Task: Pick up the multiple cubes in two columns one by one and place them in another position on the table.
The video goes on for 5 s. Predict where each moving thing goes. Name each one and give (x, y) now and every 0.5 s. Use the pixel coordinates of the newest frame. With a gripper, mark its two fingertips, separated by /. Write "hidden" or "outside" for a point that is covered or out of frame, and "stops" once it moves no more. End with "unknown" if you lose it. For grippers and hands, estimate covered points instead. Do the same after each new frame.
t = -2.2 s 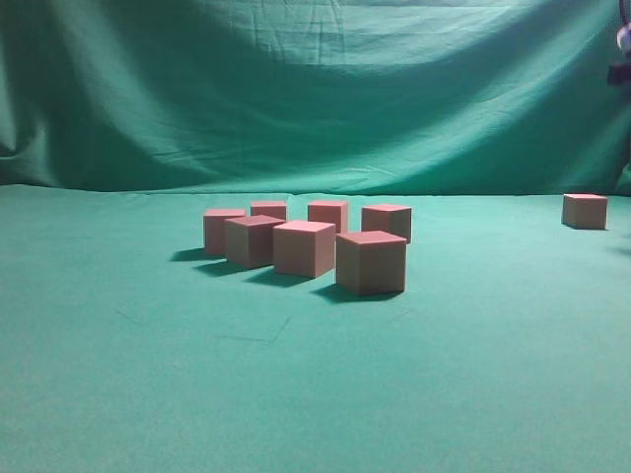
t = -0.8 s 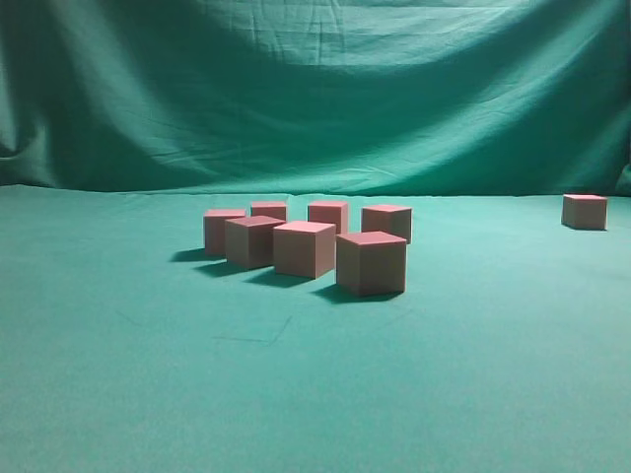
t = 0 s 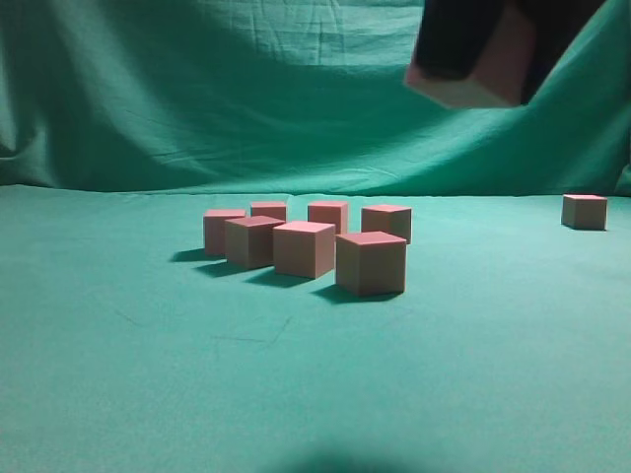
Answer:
pale pink cube: (471, 57) (383, 172) (380, 228) (372, 263) (375, 268) (375, 269) (377, 283) stops
black robot gripper: (441, 77)/(521, 102) (355, 208)/(431, 201) (353, 265)/(421, 244) (345, 301)/(411, 276) (353, 305)/(415, 277) (353, 306)/(415, 277) (356, 323)/(418, 292) (314, 337)/(440, 276) (369, 119)/(503, 89) outside outside

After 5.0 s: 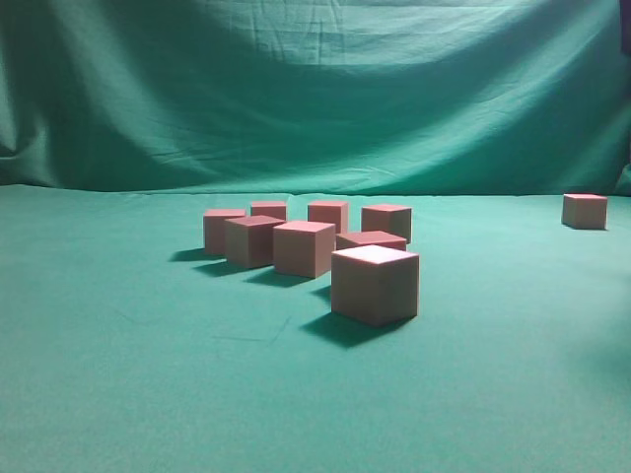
pink cube: (585, 211) (585, 211) (585, 211) (590, 206) (571, 117) hidden hidden hidden (248, 139) (228, 237) (237, 257)
black robot gripper: outside (554, 128)/(629, 130) (541, 200)/(619, 203) (563, 218)/(612, 218) (548, 126)/(592, 127) outside outside outside (219, 186)/(284, 164) (204, 282)/(253, 252) (199, 311)/(264, 260)

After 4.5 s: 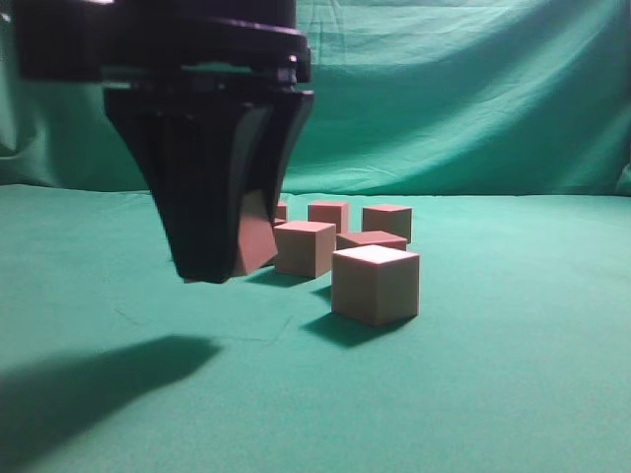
pink cube: (228, 236) (237, 256) (246, 275) (255, 295) stops
black robot gripper: (204, 281)/(252, 251) (200, 309)/(264, 259) (195, 338)/(275, 267) (190, 366)/(286, 276) (155, 182)/(266, 153) outside outside outside (624, 182)/(629, 185) (621, 212)/(629, 215) outside

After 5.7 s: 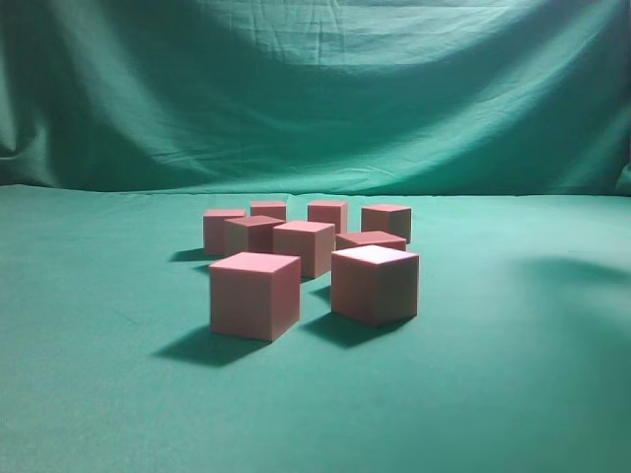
pink cube: hidden hidden hidden (51, 22) (91, 78) (145, 177) (141, 258) (154, 268) (155, 280) (154, 283) (153, 286)
black robot gripper: outside outside outside (0, 47)/(107, 39) (45, 102)/(140, 92) (109, 198)/(185, 185) (104, 281)/(178, 259) (119, 292)/(190, 265) (118, 303)/(191, 275) (91, 210)/(193, 186) (61, 106)/(195, 89)

